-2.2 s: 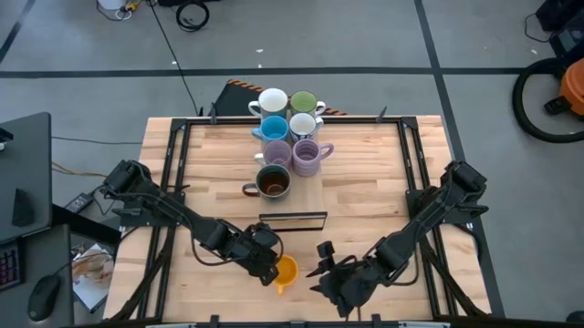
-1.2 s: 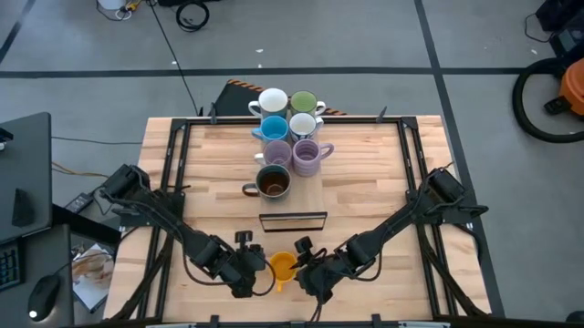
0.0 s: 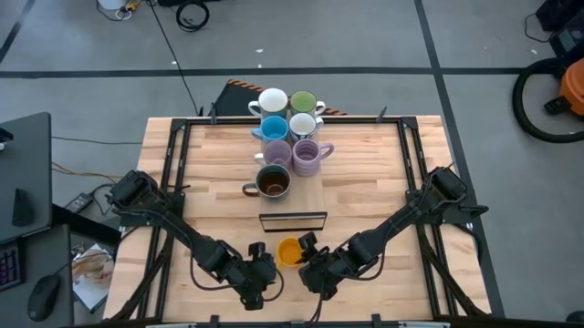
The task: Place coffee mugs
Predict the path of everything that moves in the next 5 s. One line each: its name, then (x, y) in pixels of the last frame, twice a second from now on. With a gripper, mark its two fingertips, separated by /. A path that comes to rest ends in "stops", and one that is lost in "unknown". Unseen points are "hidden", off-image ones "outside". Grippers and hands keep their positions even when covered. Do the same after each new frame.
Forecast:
yellow mug: (290, 253) (291, 252) (311, 253) (325, 243) (337, 226) (349, 208) (351, 205) (350, 205) (363, 200) hidden hidden
robot's left gripper: (275, 276)/(275, 282) (267, 284)/(266, 290) (264, 281)/(263, 287) stops
robot's right gripper: (299, 271)/(296, 263) (302, 265)/(300, 261) (313, 267)/(313, 267) (343, 256)/(343, 256) (352, 233)/(353, 233) (347, 216)/(347, 215) (351, 225)/(351, 215) (366, 217)/(360, 206) (361, 219)/(361, 219) (347, 217)/(348, 214) (352, 219)/(352, 209)

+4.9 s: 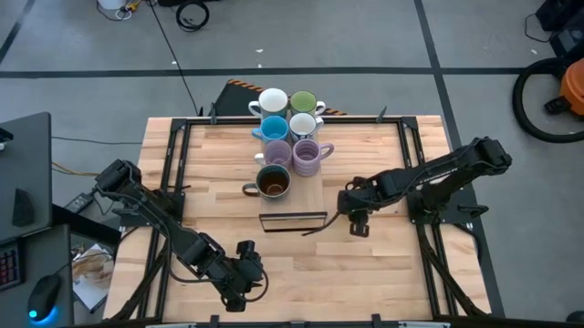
yellow mug: hidden (358, 206) (361, 203) (364, 201) (366, 203) (364, 204) (365, 204) (357, 199) (345, 191) (328, 185) hidden
robot's left gripper: (263, 280)/(262, 285) (262, 280)/(262, 286) (263, 280)/(262, 286) (263, 280)/(262, 285) (262, 281)/(262, 286) (263, 282)/(263, 287) (262, 285)/(261, 291) (258, 276)/(256, 282) (254, 254)/(252, 260) (239, 244)/(237, 250) (238, 243)/(236, 249)
robot's right gripper: (349, 217)/(349, 210) (369, 211)/(361, 198) (365, 218)/(364, 215) (356, 220)/(357, 218) (358, 220)/(358, 216) (359, 223)/(360, 212) (359, 223)/(360, 218) (357, 213)/(358, 212) (346, 202)/(346, 202) (326, 201)/(326, 201) (316, 201)/(315, 200)

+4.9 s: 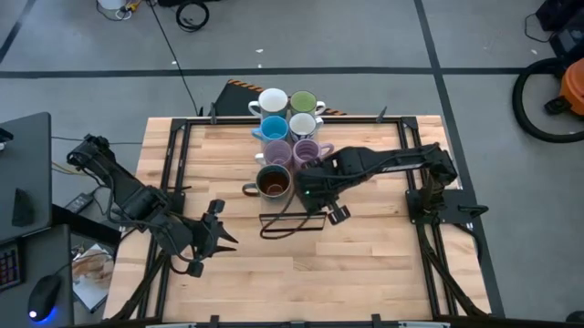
robot's left gripper: (238, 243)/(237, 249) (237, 242)/(235, 248) (240, 236)/(238, 242) (237, 196)/(236, 202) (230, 182)/(230, 187) (228, 179)/(228, 184) (225, 175)/(226, 180) (225, 184)/(225, 184) stops
robot's right gripper: (316, 200)/(316, 199) (312, 201)/(310, 198) (316, 197)/(312, 186) (330, 182)/(328, 169) (342, 169)/(344, 157) (350, 174)/(352, 163) (357, 175)/(358, 166) (368, 166)/(369, 158) (371, 156)/(374, 149) stops

